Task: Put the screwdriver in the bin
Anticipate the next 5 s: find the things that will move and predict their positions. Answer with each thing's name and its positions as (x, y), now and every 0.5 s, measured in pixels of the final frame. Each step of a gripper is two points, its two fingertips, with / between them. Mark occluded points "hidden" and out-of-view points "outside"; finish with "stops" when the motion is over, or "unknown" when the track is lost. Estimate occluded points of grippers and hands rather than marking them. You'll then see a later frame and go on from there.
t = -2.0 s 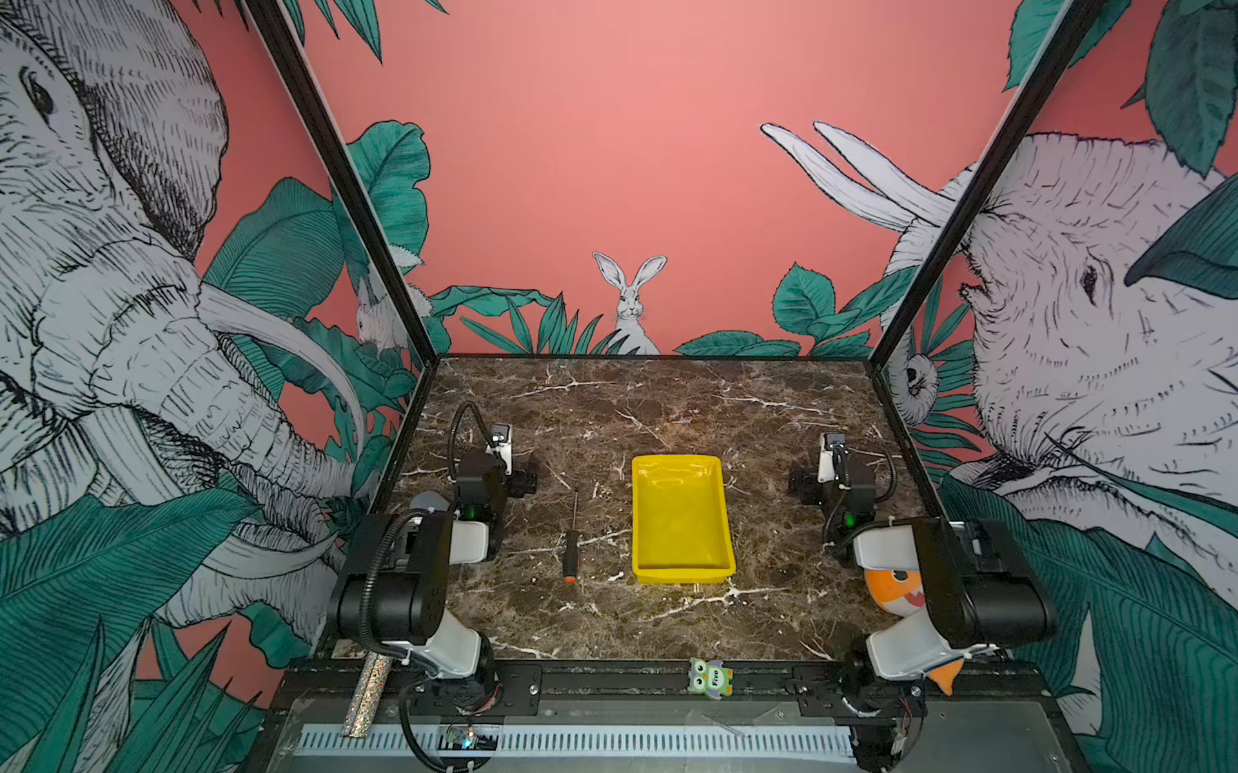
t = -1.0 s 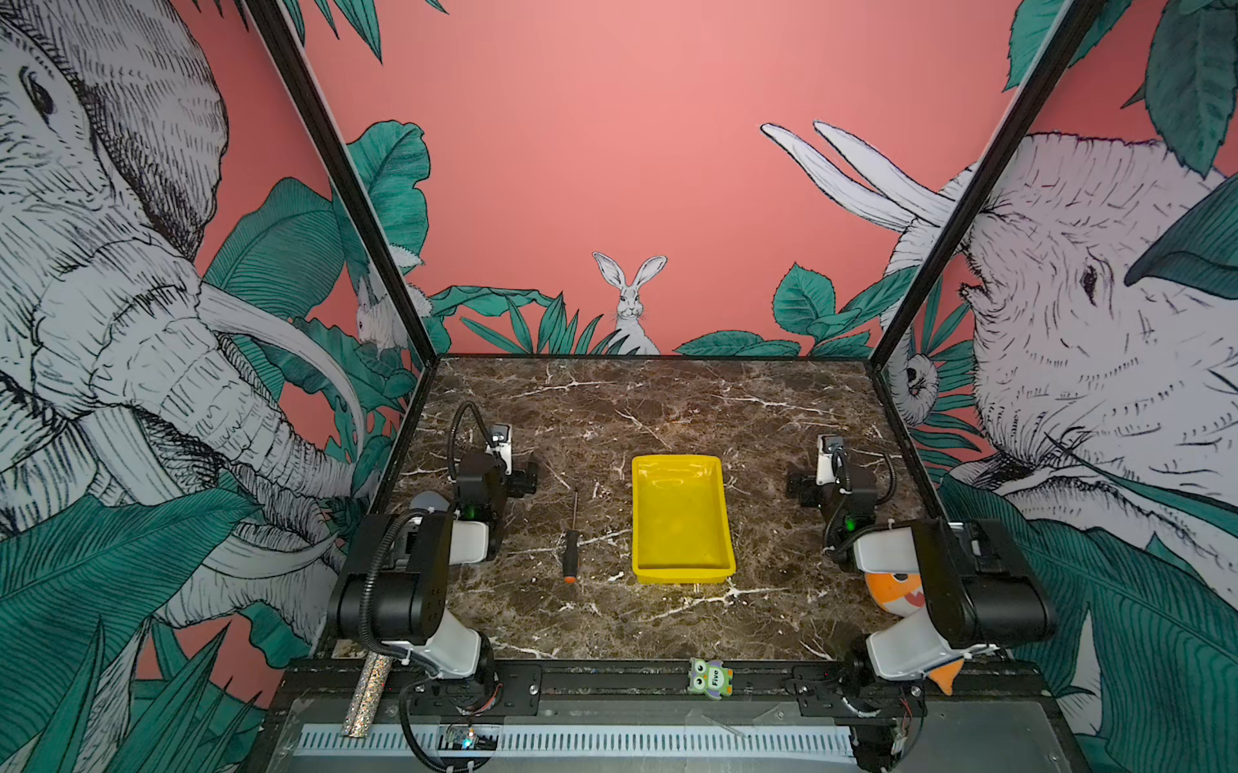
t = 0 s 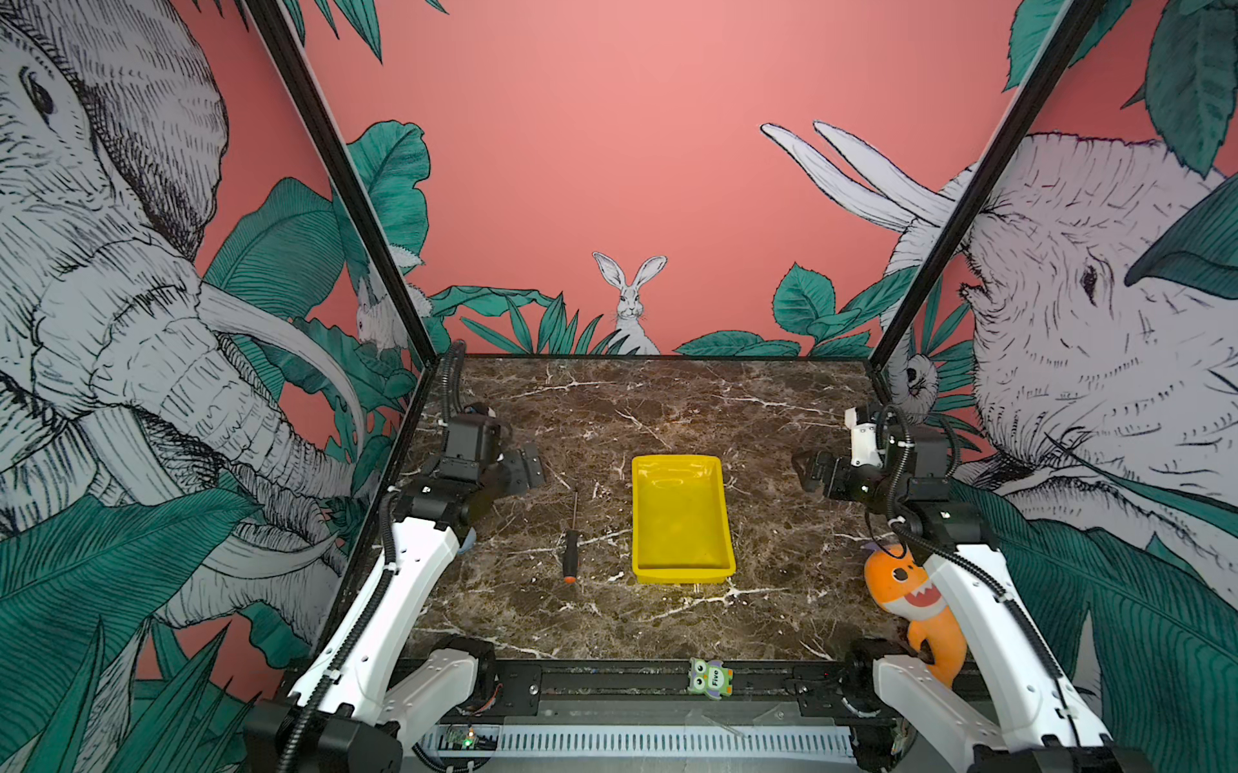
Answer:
black and orange screwdriver: (571, 545) (571, 545) (571, 545) (571, 545) (571, 545) (571, 545) hidden (660, 497) (669, 517) (676, 525) (685, 523)
left gripper: (544, 483)/(538, 456) (580, 564)/(578, 530) (587, 564)/(548, 560) (590, 560)/(550, 558) (584, 560)/(556, 558) (580, 560)/(561, 558) (613, 514)/(598, 510) (651, 518)/(638, 514) (666, 539)/(652, 533) (674, 545)/(659, 539) (689, 541)/(669, 537)
right gripper: (801, 487)/(793, 456) (791, 483)/(776, 458) (787, 484)/(771, 461) (791, 497)/(774, 474) (790, 492)/(772, 471) (785, 472)/(766, 450) (803, 530)/(785, 502) (811, 552)/(795, 524) (820, 558)/(808, 529) stops

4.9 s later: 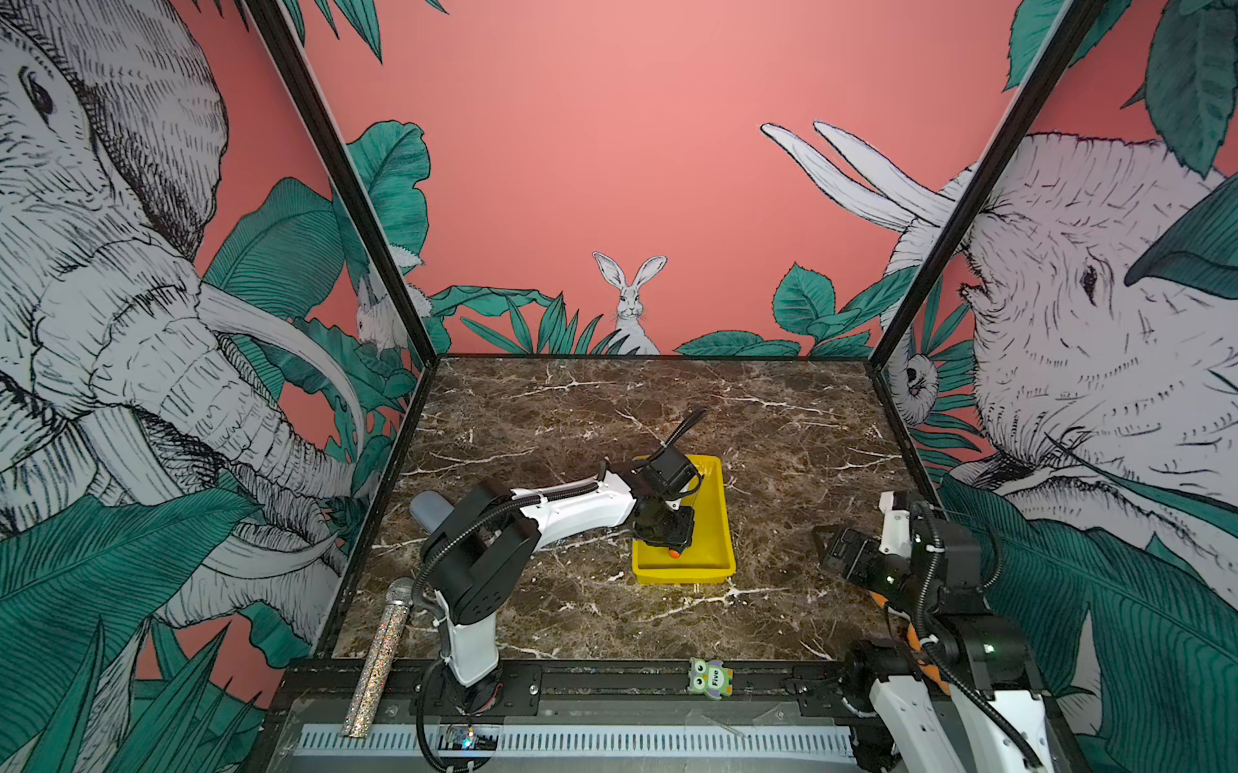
left gripper: (687, 541)/(669, 537) (698, 539)/(667, 535) (706, 518)/(681, 512) (696, 506)/(693, 486) (689, 491)/(699, 463) (652, 456)/(658, 427) (590, 493)/(595, 463) (556, 498)/(561, 470) (538, 505)/(542, 481) stops
right gripper: (824, 562)/(812, 531) (824, 562)/(812, 531) (824, 562)/(812, 531) (823, 558)/(821, 529) (816, 539)/(821, 513) (802, 487)/(806, 465) (797, 457)/(801, 436) (802, 475)/(802, 451) (801, 478)/(802, 454) (798, 484)/(799, 460) (792, 502)/(792, 479)

